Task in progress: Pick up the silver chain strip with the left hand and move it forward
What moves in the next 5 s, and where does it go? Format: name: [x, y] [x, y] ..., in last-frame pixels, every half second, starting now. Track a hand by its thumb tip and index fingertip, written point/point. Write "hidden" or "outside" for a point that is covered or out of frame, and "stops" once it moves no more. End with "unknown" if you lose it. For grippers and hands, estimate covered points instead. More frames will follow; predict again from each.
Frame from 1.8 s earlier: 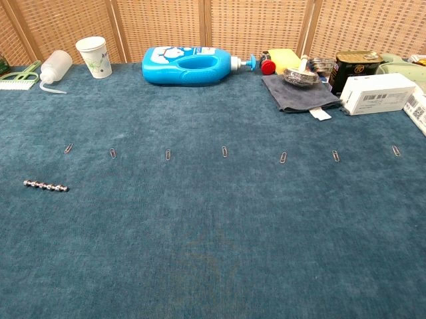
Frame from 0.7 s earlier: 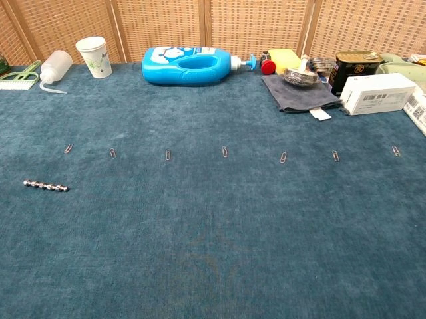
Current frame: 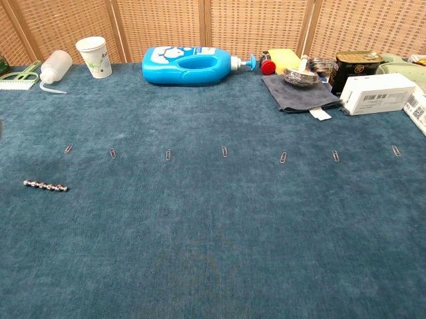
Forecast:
silver beaded chain strip: [46, 185] [46, 185] [46, 185] [46, 185] [46, 185] [46, 185] [46, 185] [48, 184] [52, 174] [54, 143] [51, 131]
left robot hand: outside outside [22, 184]/[35, 171] [42, 186]/[54, 174] [57, 191]/[68, 180] [56, 193]/[67, 182] [58, 193]/[65, 183] [57, 192]/[63, 184] [55, 182]/[61, 176] [45, 145]/[51, 138] [40, 130]/[44, 123]

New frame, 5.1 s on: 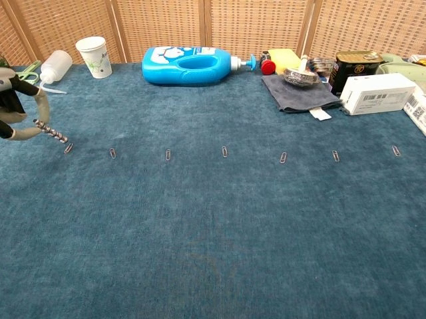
silver beaded chain strip: [51, 131] [49, 138] [62, 132] [83, 135] [109, 138] [138, 134] [158, 140] [145, 112] [131, 95] [139, 106] [148, 116]
metal paper clip: [69, 148] [69, 148] [82, 139] [101, 140] [125, 143] [154, 138] [173, 145] [157, 119] [143, 101] [136, 112] [135, 122]
metal paper clip: [113, 153] [113, 153] [113, 153] [112, 153] [117, 149] [146, 145] [166, 152] [151, 124] [137, 107] [134, 116] [136, 126]
metal paper clip: [168, 155] [168, 155] [168, 155] [168, 155] [168, 155] [168, 155] [168, 155] [152, 127] [138, 109] [138, 119] [140, 130]
left robot hand: [39, 130]/[43, 123] [40, 136]/[43, 130] [52, 130]/[56, 124] [73, 133]/[77, 126] [99, 136]/[104, 130] [130, 131]/[134, 125] [151, 138]/[155, 131] [137, 110]/[141, 103] [124, 92]/[127, 86] [110, 90]/[122, 61] outside

